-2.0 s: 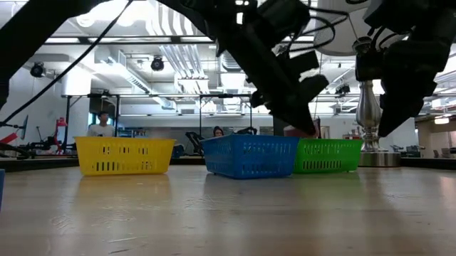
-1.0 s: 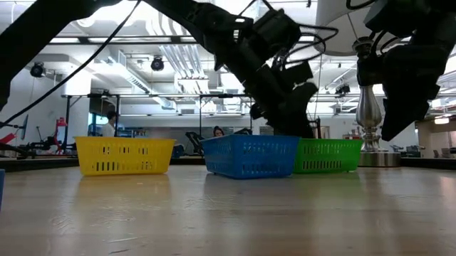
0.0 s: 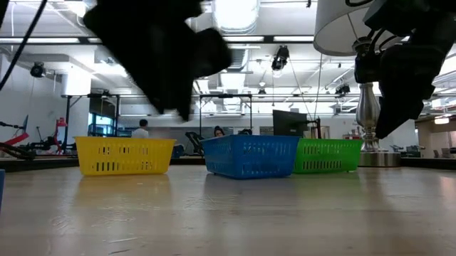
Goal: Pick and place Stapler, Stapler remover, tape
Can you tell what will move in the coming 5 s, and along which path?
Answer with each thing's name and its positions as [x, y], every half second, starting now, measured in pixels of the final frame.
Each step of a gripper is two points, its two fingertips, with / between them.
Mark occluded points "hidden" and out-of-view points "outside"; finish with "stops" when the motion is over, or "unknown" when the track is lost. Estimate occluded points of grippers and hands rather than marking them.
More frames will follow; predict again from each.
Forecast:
blue tape roll: [0, 190] hidden hidden hidden hidden [247, 68] [269, 63] [282, 69] [285, 67] [284, 68] [283, 63]
robot's left gripper: [196, 123]/[178, 118] [46, 177]/outside [14, 175]/outside outside [26, 213]/[10, 216] [243, 64]/[245, 68] [260, 59]/[264, 61] [270, 69]/[275, 71] [275, 62]/[280, 63] [273, 64]/[278, 65] [270, 61]/[275, 62]
robot's right gripper: [378, 134]/[378, 137] [377, 134]/[378, 137] [377, 134]/[377, 137] [376, 134]/[376, 137] [350, 112]/[351, 116] [303, 46]/[302, 55] [304, 48]/[304, 60] [303, 45]/[302, 57] stops

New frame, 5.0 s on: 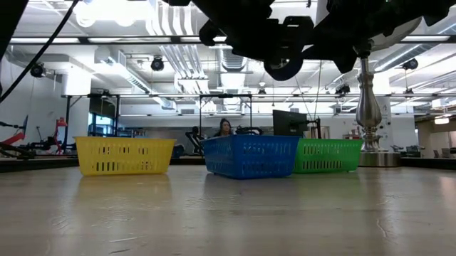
blue tape roll: [283, 63] [289, 60] [293, 59] [295, 56] [296, 58] [305, 81] [321, 112] [330, 130] [332, 138] [329, 137] [326, 137]
robot's left gripper: [270, 61]/[275, 62] [277, 57]/[282, 58] [280, 59]/[285, 60] [283, 55]/[288, 55] [283, 55]/[291, 55] [279, 60]/[293, 62] [277, 70]/[290, 72] stops
robot's right gripper: [299, 45]/[299, 57] [299, 45]/[299, 57] [300, 42]/[299, 55] [298, 43]/[298, 54] [299, 45]/[298, 54] [304, 62]/[305, 70] [325, 104]/[329, 110] [328, 117]/[333, 123] [331, 128]/[336, 134] [323, 119]/[328, 124] [321, 126]/[325, 131]

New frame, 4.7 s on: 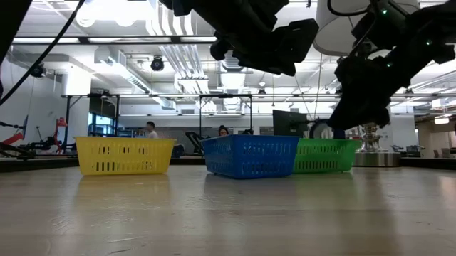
blue tape roll: [327, 135] [326, 138] [325, 142] [318, 144] [315, 145] [311, 147] [308, 148] [305, 149] [296, 149] stops
green plastic basket: [318, 156] [316, 156] [314, 156] [314, 156] [313, 156] [311, 156] [311, 156] [308, 156] [300, 156] stops
robot's left gripper: [278, 71]/[291, 72] [280, 72]/[293, 73] [281, 73]/[294, 74] [281, 73]/[294, 74] [281, 73]/[294, 74] [281, 73]/[294, 74] [280, 75]/[293, 77] [280, 77]/[292, 78] [277, 80]/[290, 82] stops
robot's right gripper: [327, 126]/[332, 131] [322, 132]/[327, 135] [325, 135]/[330, 138] [318, 125]/[323, 129] [311, 115]/[314, 121] [300, 130]/[304, 134] [309, 142]/[316, 140] [299, 143]/[304, 140] [283, 144]/[286, 143] [283, 140]/[285, 137] [289, 139]/[293, 135]

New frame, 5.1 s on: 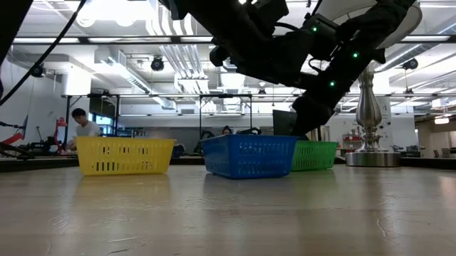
robot's left gripper: [277, 81]/[289, 83] [276, 80]/[289, 82] [265, 66]/[275, 67] [184, 47]/[185, 47] [134, 87]/[134, 87] [115, 87]/[115, 87] [103, 64]/[103, 64] [103, 61]/[102, 61] stops
robot's right gripper: [292, 141]/[296, 137] [282, 122]/[286, 121] [303, 82]/[304, 85] [338, 50]/[333, 54] [342, 44]/[340, 46] [346, 58]/[344, 59] [358, 57]/[356, 58] [367, 66]/[365, 67] stops

